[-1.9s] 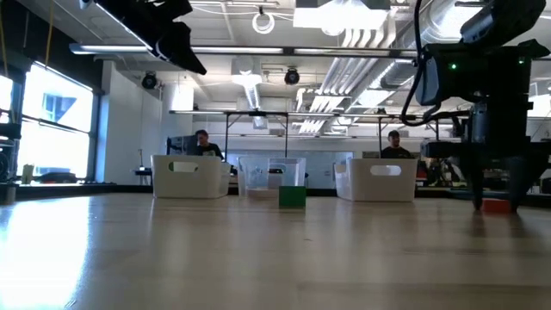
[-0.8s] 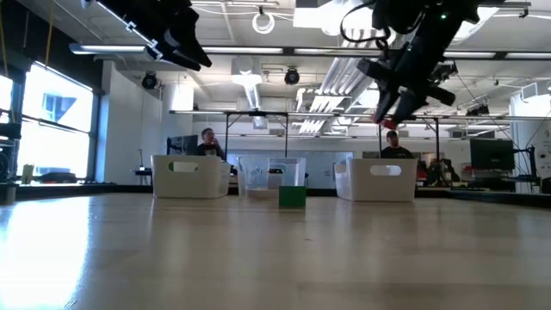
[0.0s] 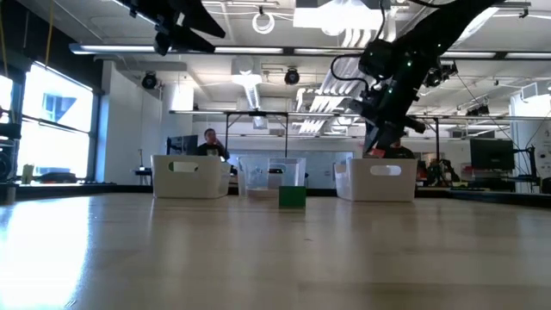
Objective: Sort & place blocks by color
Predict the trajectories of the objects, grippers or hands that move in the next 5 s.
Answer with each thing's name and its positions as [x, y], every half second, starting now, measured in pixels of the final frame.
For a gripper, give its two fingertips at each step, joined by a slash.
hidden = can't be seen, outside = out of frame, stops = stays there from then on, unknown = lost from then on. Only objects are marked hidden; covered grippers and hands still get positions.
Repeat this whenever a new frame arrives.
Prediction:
red block: [375, 152] [379, 171] hidden hidden hidden hidden hidden hidden hidden hidden hidden
robot's left gripper: [214, 46]/[224, 33] [217, 35]/[225, 16] [208, 30]/[214, 13] [179, 29]/[162, 6] [122, 32]/[59, 0] [42, 42]/outside outside outside outside outside [104, 179]/[67, 182]
robot's right gripper: [365, 153]/[371, 154] [363, 157]/[376, 159] [351, 130]/[363, 134] [334, 102]/[347, 108] [324, 90]/[339, 99] [323, 84]/[338, 94] [331, 87]/[347, 96] [344, 89]/[359, 96] [351, 91]/[367, 98] stops

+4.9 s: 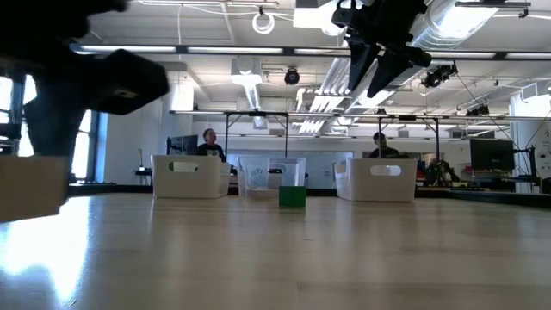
plain wooden block: [29, 188] [176, 158] [247, 143] [266, 136] [266, 146] [256, 169] [248, 187] stops
robot's left gripper: [56, 198]/[3, 204] [218, 146]/[207, 147] [254, 151]/[251, 152] [271, 136]/[271, 137] [263, 137]/[267, 138] [260, 137]/[265, 138] [247, 124]/[253, 126] [218, 70]/[225, 67] [199, 44]/[205, 35] stops
robot's right gripper: [351, 91]/[368, 98] [351, 93]/[368, 100] [351, 101]/[367, 107] [344, 104]/[359, 111] [310, 85]/[321, 96] [284, 102]/[295, 115] [281, 131]/[295, 141] [284, 151]/[301, 159] [284, 179]/[301, 183] [286, 188]/[303, 190] [289, 199]/[300, 201]

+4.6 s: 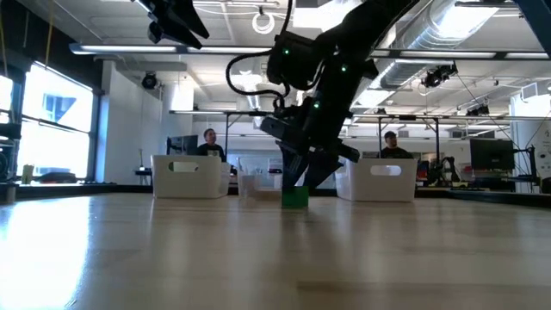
green block: [295, 197] [291, 195] [240, 141] [233, 111] [225, 80] [222, 51] [221, 29] [219, 25] [216, 25] [212, 29] [208, 44]
robot's left gripper: [199, 44]/[205, 35] [198, 45]/[205, 36] [188, 54]/[194, 47] [187, 55]/[191, 48] [191, 52]/[190, 47] [197, 47]/[197, 44] [206, 34]/[209, 32] [212, 24]/[216, 21] [214, 21]/[218, 18] [216, 19]/[217, 18] [205, 37]/[206, 37]
robot's right gripper: [287, 193]/[303, 195] [287, 199]/[296, 200] [235, 142]/[242, 149] [211, 75]/[216, 84] [216, 65]/[220, 75] [218, 38]/[220, 48] [217, 19]/[218, 30] [216, 19]/[217, 30] [211, 10]/[212, 21] [211, 10]/[212, 23] [218, 21]/[221, 39]

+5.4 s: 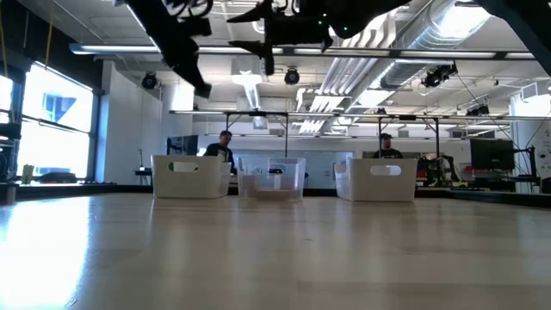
green block: [203, 90] [207, 133] hidden hidden hidden hidden hidden hidden hidden hidden hidden
robot's left gripper: [201, 86]/[202, 87] [205, 131]/[208, 131] [205, 130]/[211, 128] [209, 64]/[214, 56] [176, 31]/[178, 18] [160, 48]/[159, 33] [157, 77]/[156, 62] [155, 111]/[156, 97] [155, 113]/[156, 98] [154, 116]/[157, 103] [152, 122]/[155, 111]
robot's right gripper: [225, 20]/[227, 39] [227, 15]/[227, 34] [237, 7]/[234, 27] outside/[225, 18] outside/[204, 13] outside outside outside outside [407, 39]/[404, 56] [407, 85]/[404, 101]

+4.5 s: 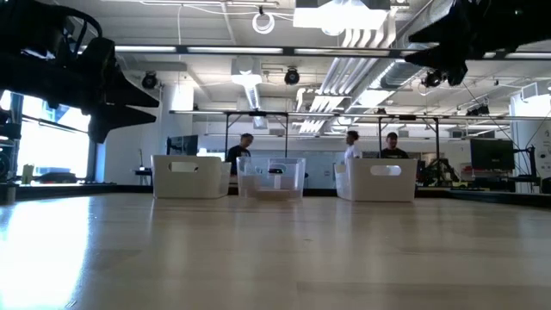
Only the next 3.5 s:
robot's right gripper: [407, 39]/[404, 56] [407, 85]/[404, 101] [408, 102]/[407, 116] [415, 124]/[415, 137] stops

